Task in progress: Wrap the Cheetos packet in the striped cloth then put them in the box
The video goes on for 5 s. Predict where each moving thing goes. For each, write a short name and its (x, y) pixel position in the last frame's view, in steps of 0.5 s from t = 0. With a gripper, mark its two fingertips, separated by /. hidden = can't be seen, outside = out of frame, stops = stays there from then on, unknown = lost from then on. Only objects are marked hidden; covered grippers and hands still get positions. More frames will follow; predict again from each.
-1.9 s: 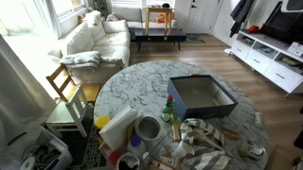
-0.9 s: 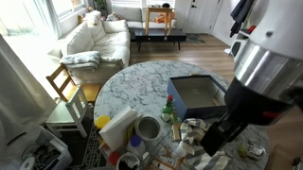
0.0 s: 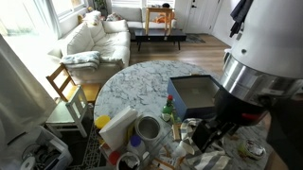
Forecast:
orange snack packet: (163, 163) (163, 163) (163, 163) (163, 163) (163, 163) (163, 163) (163, 163) (163, 163) (164, 162) (172, 160) (192, 154)
gripper: (227, 131)/(202, 146) (214, 149)/(188, 152) (200, 153)/(177, 147) (195, 159)/(173, 149) (191, 160)/(176, 152) (188, 157)/(179, 152) (189, 159)/(176, 151) (183, 156)/(182, 155) (180, 154)/(180, 153) (179, 147)/(179, 147) (202, 143)/(202, 143)

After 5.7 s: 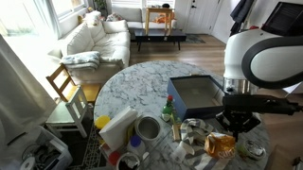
orange snack packet: (220, 145) (217, 149) (214, 146) (212, 144) (211, 148) (210, 147) (213, 149) (212, 150) stops
gripper: (235, 139)/(234, 139) (222, 143)/(222, 143) (211, 132)/(211, 132) (211, 130)/(211, 130) (213, 130)/(213, 130) (220, 136)/(220, 136) (219, 134)/(219, 134) (218, 133)/(217, 132) (229, 137)/(216, 133) (227, 133)/(203, 127) (219, 139)/(195, 134)

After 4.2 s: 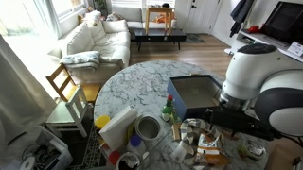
grey and white striped cloth: (203, 145) (203, 145) (203, 145) (203, 145) (203, 145) (203, 145) (203, 145) (203, 145) (202, 142) (202, 138) (201, 137)
gripper: (231, 134)/(212, 129) (221, 138)/(197, 133) (219, 140)/(195, 134) (208, 139)/(187, 132) (198, 138)/(179, 132) (197, 136)/(179, 133) (190, 134)/(183, 133) (188, 128)/(187, 128) (192, 121)/(192, 120) (196, 112)/(193, 111) (197, 107)/(196, 107)

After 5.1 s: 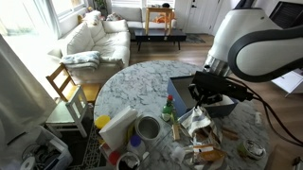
grey and white striped cloth: (201, 136) (205, 142) (206, 147) (208, 151) (210, 155) (209, 157) (206, 154) (204, 150) (203, 149) stops
gripper: (198, 108)/(197, 107) (214, 122)/(213, 122) (225, 150)/(224, 150) outside outside outside outside (234, 163)/(205, 160) (224, 150)/(199, 142) (237, 156)/(212, 140) (233, 142)/(211, 125)

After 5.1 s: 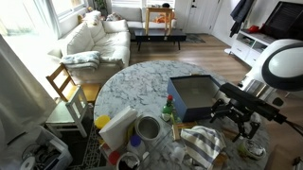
orange snack packet: (210, 153) (210, 153) (210, 153) (210, 151) (214, 138) (216, 130) hidden hidden hidden hidden hidden
grey and white striped cloth: (203, 147) (203, 147) (201, 148) (200, 148) (204, 140) (210, 130) (219, 116) (219, 89) (214, 78) (209, 80) (211, 87)
gripper: (233, 141)/(212, 124) (230, 150)/(208, 134) (218, 155)/(205, 145) (208, 148)/(207, 147) (211, 134)/(211, 133) (223, 109)/(222, 109) (234, 98)/(233, 97) (234, 67)/(234, 67) (229, 53)/(229, 52) (219, 58)/(219, 58) (217, 74)/(217, 74)

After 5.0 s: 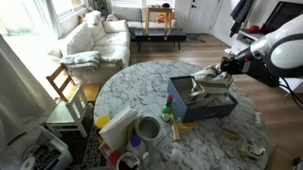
grey and white striped cloth: (211, 87) (206, 92) stops
gripper: (217, 74)/(217, 74) (211, 87)/(210, 87) (209, 85)/(209, 85) (212, 93)/(212, 93) (217, 93)/(211, 90) (221, 84)/(208, 79) (221, 79)/(207, 75) (225, 79)/(210, 76) (230, 78)/(212, 77) (231, 75)/(213, 74) (232, 70)/(214, 69)

